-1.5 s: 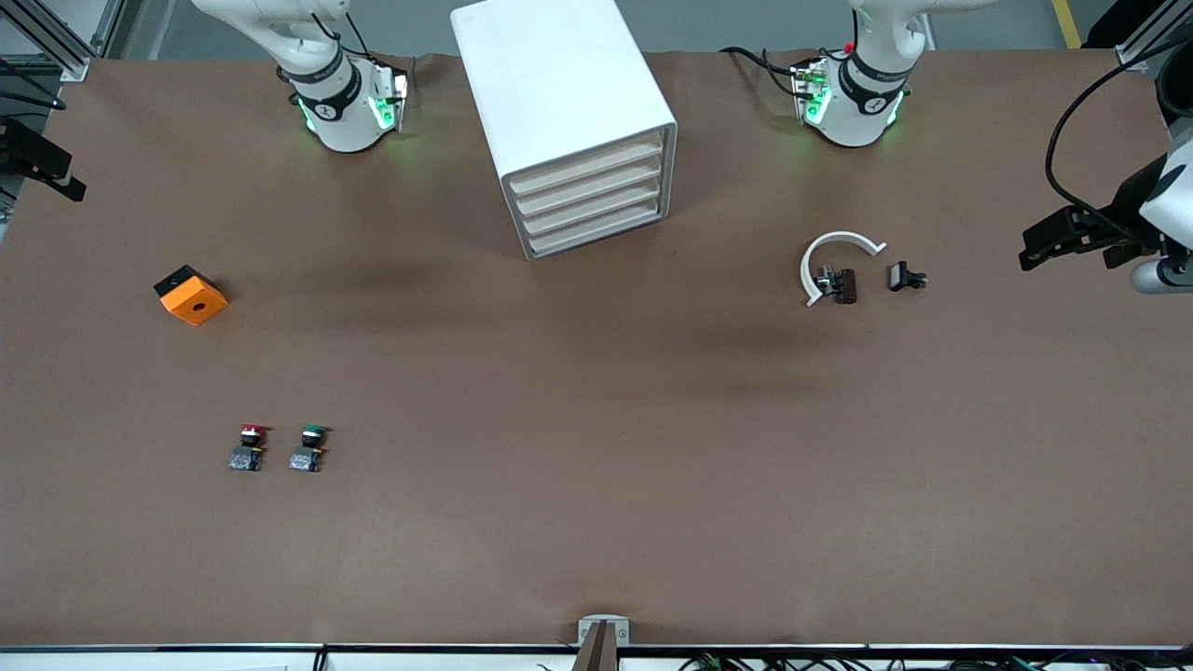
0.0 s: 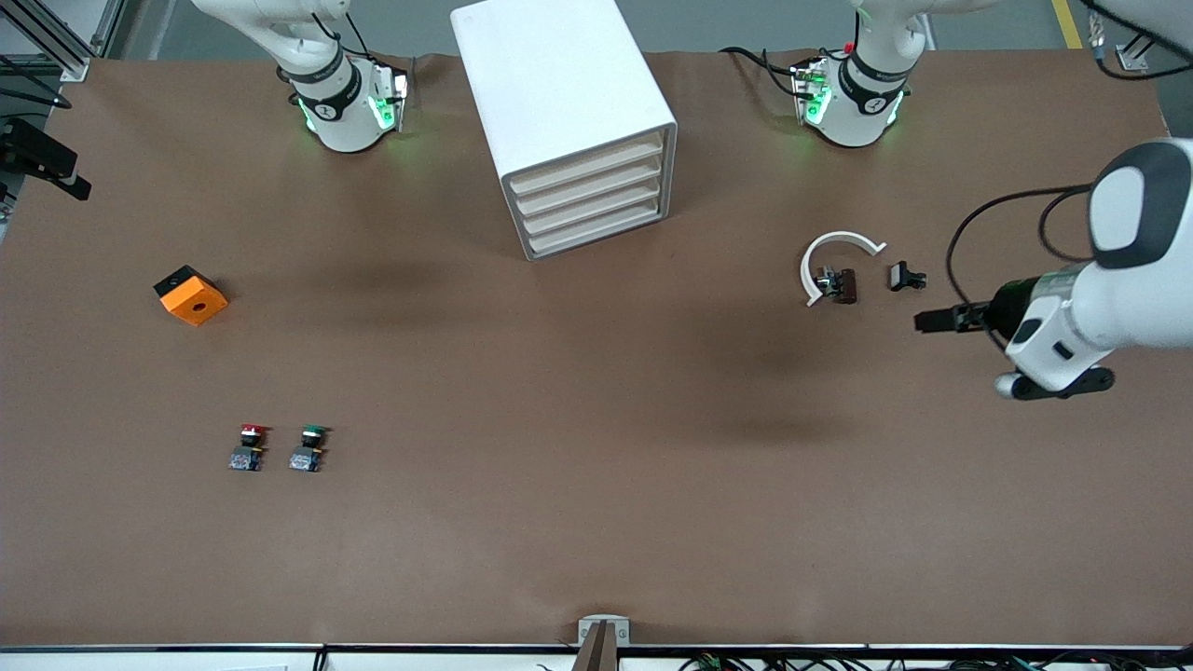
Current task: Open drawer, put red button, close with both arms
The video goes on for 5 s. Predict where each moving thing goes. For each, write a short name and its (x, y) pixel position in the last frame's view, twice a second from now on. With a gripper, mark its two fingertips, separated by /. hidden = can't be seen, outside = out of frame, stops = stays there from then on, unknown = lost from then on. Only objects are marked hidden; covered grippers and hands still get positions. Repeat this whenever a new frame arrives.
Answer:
white drawer: (569, 127) (569, 127) (569, 127) (569, 127) (569, 127) (569, 127) (569, 127) (569, 127) (572, 136) (590, 176) (605, 210)
robot's left gripper: (919, 321)/(977, 314) (812, 359)/(861, 334) (705, 349)/(739, 305) (653, 314)/(668, 265) (614, 231)/(622, 190) (609, 202)/(615, 164) (611, 198)/(616, 164) (610, 166)/(611, 156) (618, 174)/(618, 171) (633, 202)/(634, 199) (649, 233)/(649, 230)
robot's right gripper: (11, 206)/(88, 204) (12, 205)/(89, 203) (12, 205)/(90, 203) (13, 205)/(90, 203) (13, 205)/(90, 202) (13, 205)/(90, 202) (13, 205)/(90, 202) (13, 205)/(90, 202) outside/(78, 201) (38, 258)/(110, 258) (54, 297)/(125, 296)

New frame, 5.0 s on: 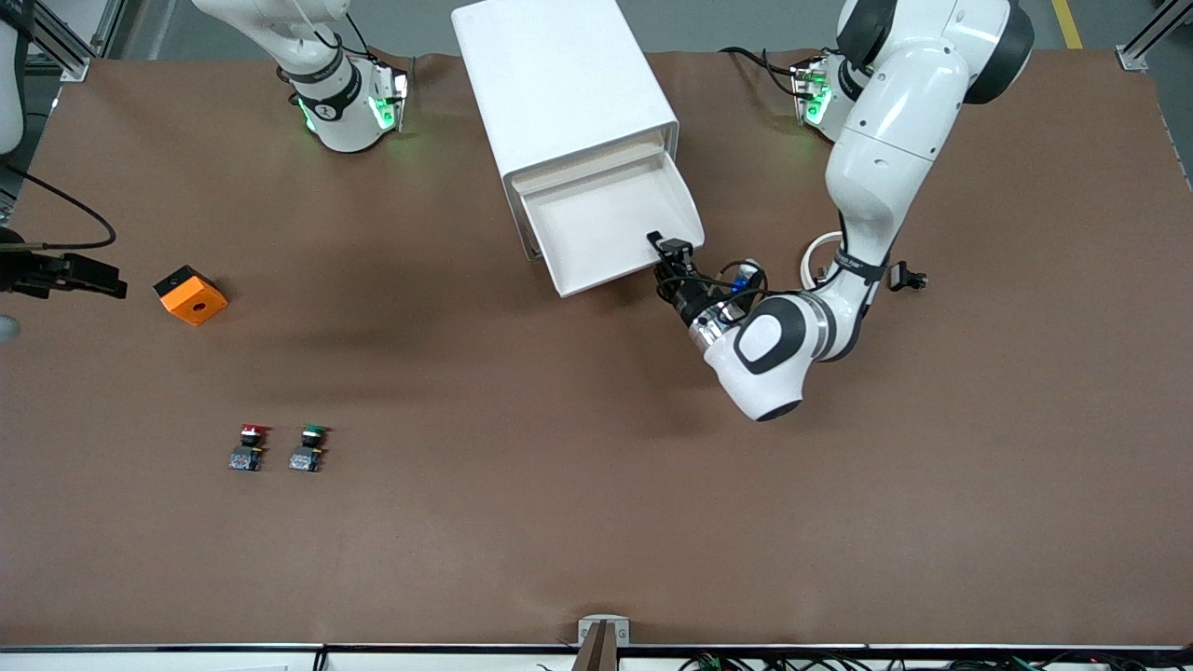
red push button: (248, 447) (248, 447) (248, 447) (248, 447) (248, 447) (248, 447) (248, 447) (248, 442) (313, 397) (455, 321) (566, 254)
robot's left gripper: (650, 235)/(650, 232) (653, 243)/(654, 239) (665, 274)/(671, 246) (687, 316)/(711, 271) (722, 384)/(757, 346) (754, 442)/(796, 412) (784, 469)/(832, 446) (788, 466)/(838, 444) (786, 463)/(836, 442) stops
robot's right gripper: (56, 299)/(126, 298) (74, 350)/(138, 353) (140, 411)/(195, 417) (191, 448)/(240, 454) (212, 454)/(258, 461) (225, 453)/(268, 461) (239, 458)/(263, 463) (242, 456)/(262, 460) (290, 412)/(311, 422) (451, 326)/(472, 339) (547, 259)/(567, 273)

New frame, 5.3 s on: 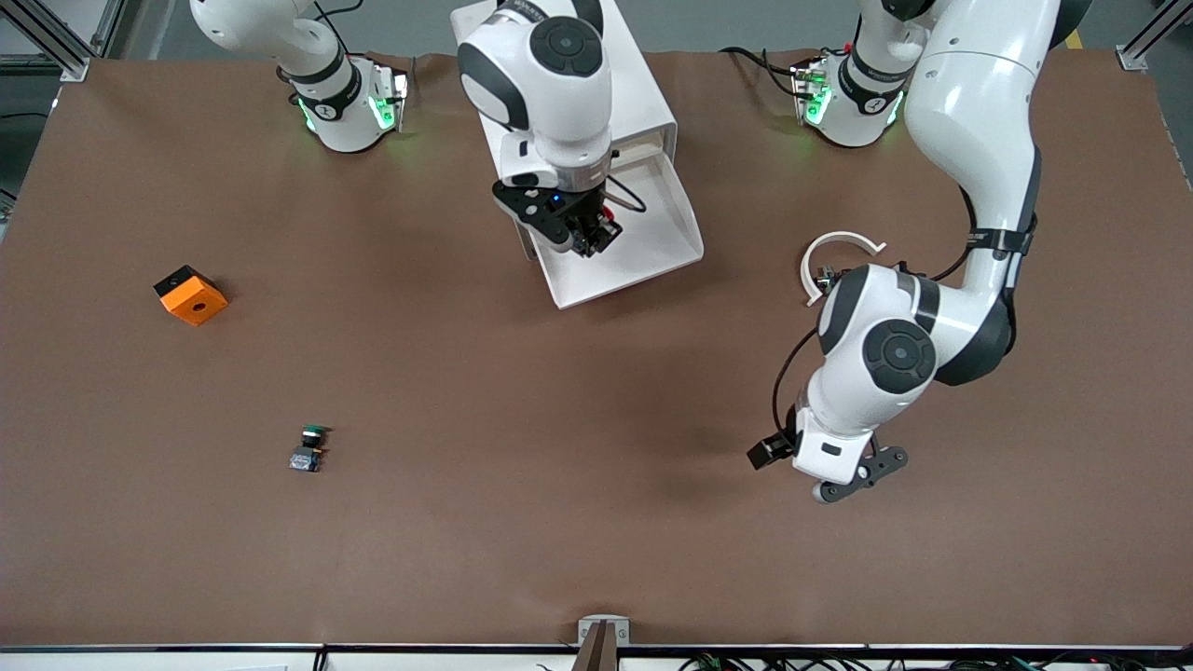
white drawer: (608, 222) (608, 222) (608, 222) (608, 222) (608, 222) (601, 209) (590, 186) (581, 160) (571, 134) stops
robot's left gripper: (761, 458)/(809, 433) (716, 440)/(765, 417) (668, 409)/(718, 389) (643, 377)/(691, 356) (629, 343)/(678, 322) (612, 316)/(658, 294) (580, 269)/(627, 252) (558, 222)/(605, 204) (554, 214)/(599, 195) (556, 244)/(603, 225) (638, 304)/(692, 289)
robot's right gripper: (572, 236)/(590, 251) (585, 230)/(602, 245) (586, 233)/(602, 247) (584, 220)/(619, 249) (516, 225)/(570, 255) (341, 292)/(408, 306) (151, 312)/(222, 312) (73, 295)/(142, 294) (70, 296)/(139, 291) (53, 293)/(123, 290) (22, 272)/(96, 271)

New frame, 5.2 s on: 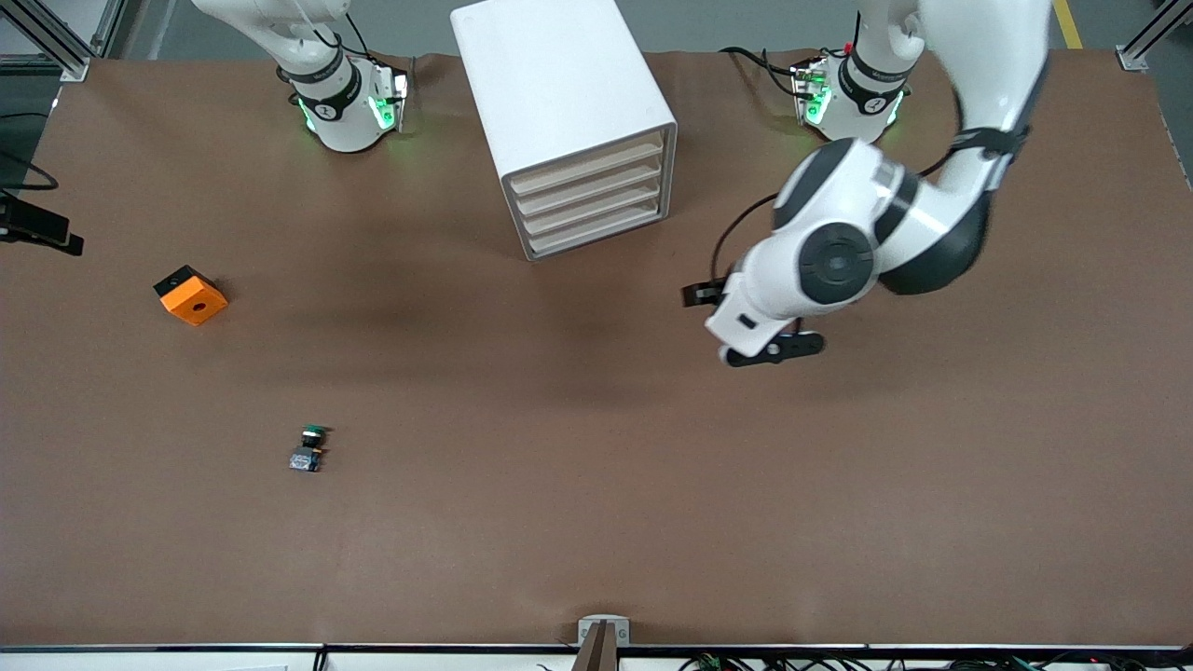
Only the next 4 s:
robot's left gripper: (699, 295)/(757, 286) (857, 296)/(921, 291) (961, 237)/(1032, 231) (1001, 242)/(1067, 235) (1048, 280)/(1119, 275) (1037, 284)/(1109, 282) (1037, 283)/(1110, 280) (1036, 276)/(1111, 273) (1039, 270)/(1117, 266)
robot's right gripper: (6, 258)/(82, 257) (3, 230)/(81, 228) (10, 215)/(87, 213) (6, 208)/(83, 206) stops

